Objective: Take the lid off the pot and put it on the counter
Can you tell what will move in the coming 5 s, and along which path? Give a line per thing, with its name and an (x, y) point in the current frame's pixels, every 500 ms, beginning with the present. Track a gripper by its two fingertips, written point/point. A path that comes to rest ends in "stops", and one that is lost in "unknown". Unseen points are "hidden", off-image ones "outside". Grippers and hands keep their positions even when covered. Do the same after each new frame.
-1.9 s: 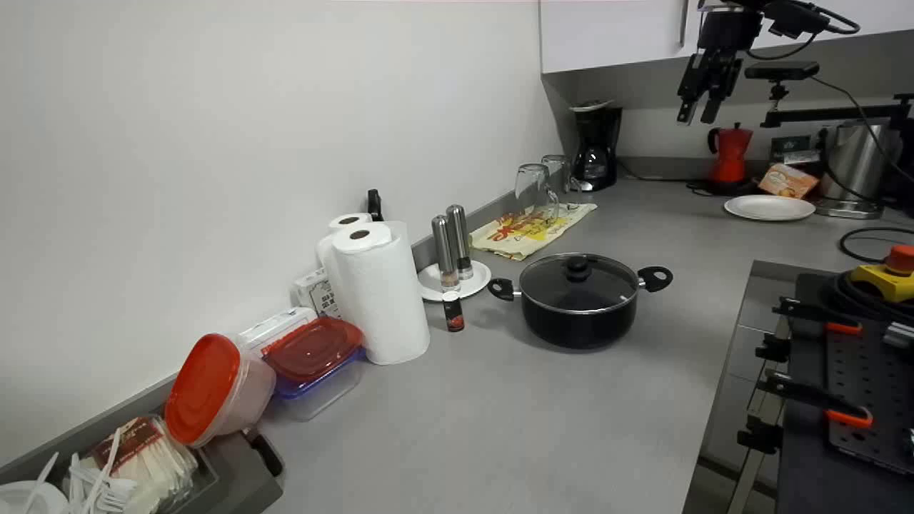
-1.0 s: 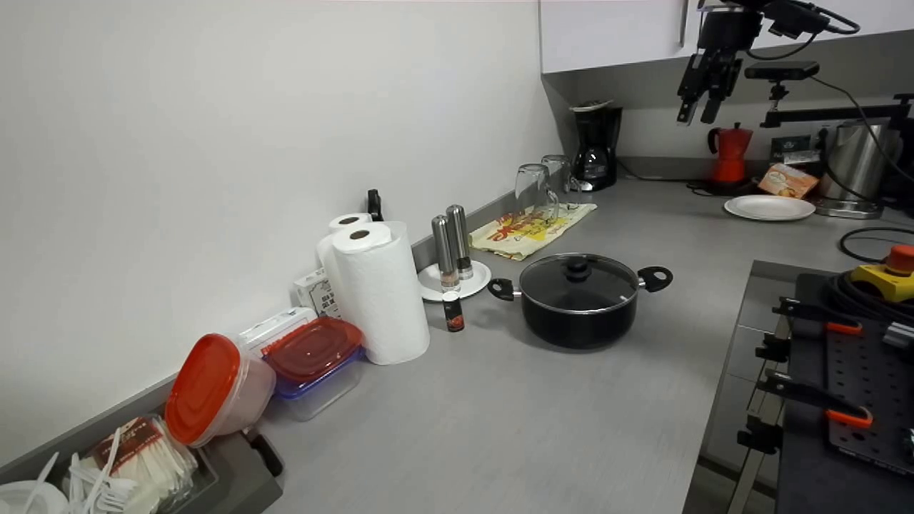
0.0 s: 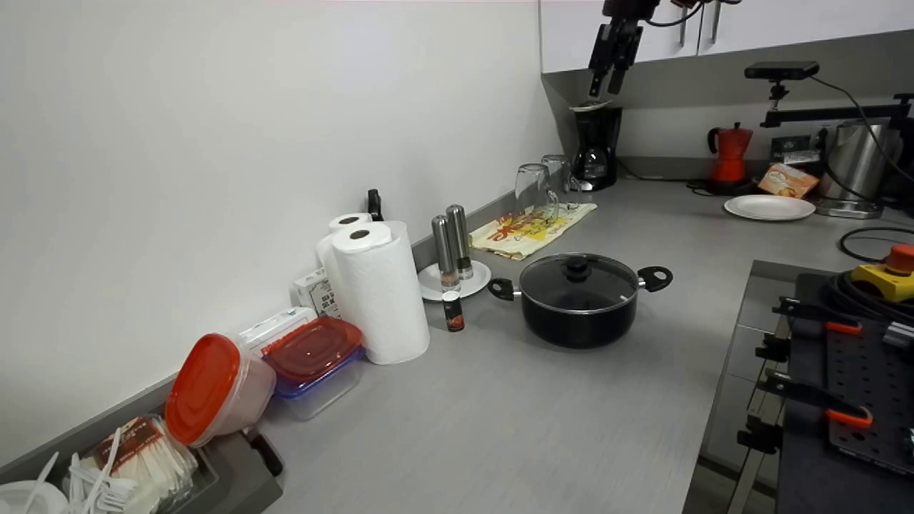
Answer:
gripper: (614, 91)/(596, 98) (600, 171)/(584, 184) (621, 238)/(607, 255) (591, 230)/(571, 246) (584, 230)/(564, 246) (583, 237)/(564, 254) (589, 247)/(570, 263) (589, 250)/(571, 265) (580, 248)/(562, 262) (585, 257)/(567, 271) (585, 264)/(572, 274)

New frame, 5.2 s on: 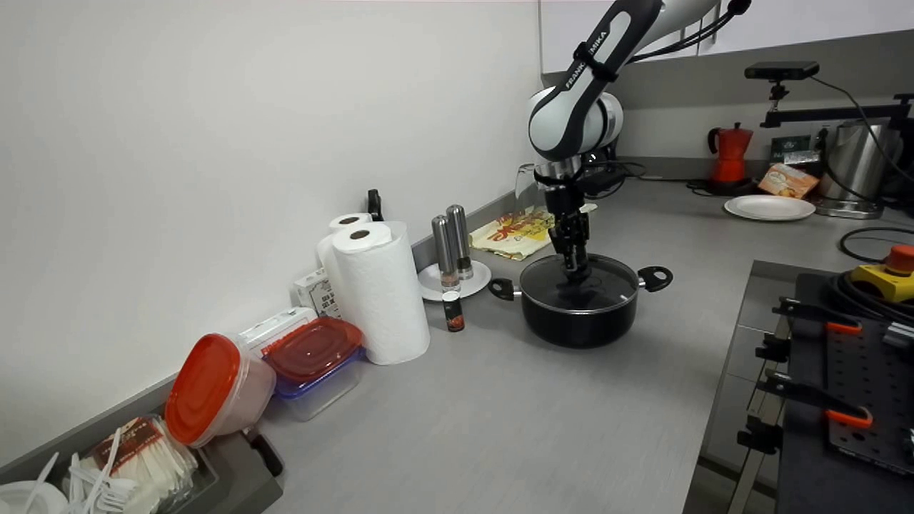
glass pot lid with black knob: (578, 283) (580, 279) (576, 251) (541, 223) (486, 236) (451, 288) (459, 362) (465, 422) (469, 453) (476, 459) (479, 461)
gripper: (583, 263)/(574, 271) (585, 262)/(575, 270) (580, 231)/(571, 238) (547, 198)/(540, 208) (487, 198)/(484, 212) (449, 255)/(448, 273) (462, 335)/(463, 355) (458, 397)/(461, 421) (463, 423)/(469, 447) (471, 425)/(478, 447) (474, 426)/(483, 448)

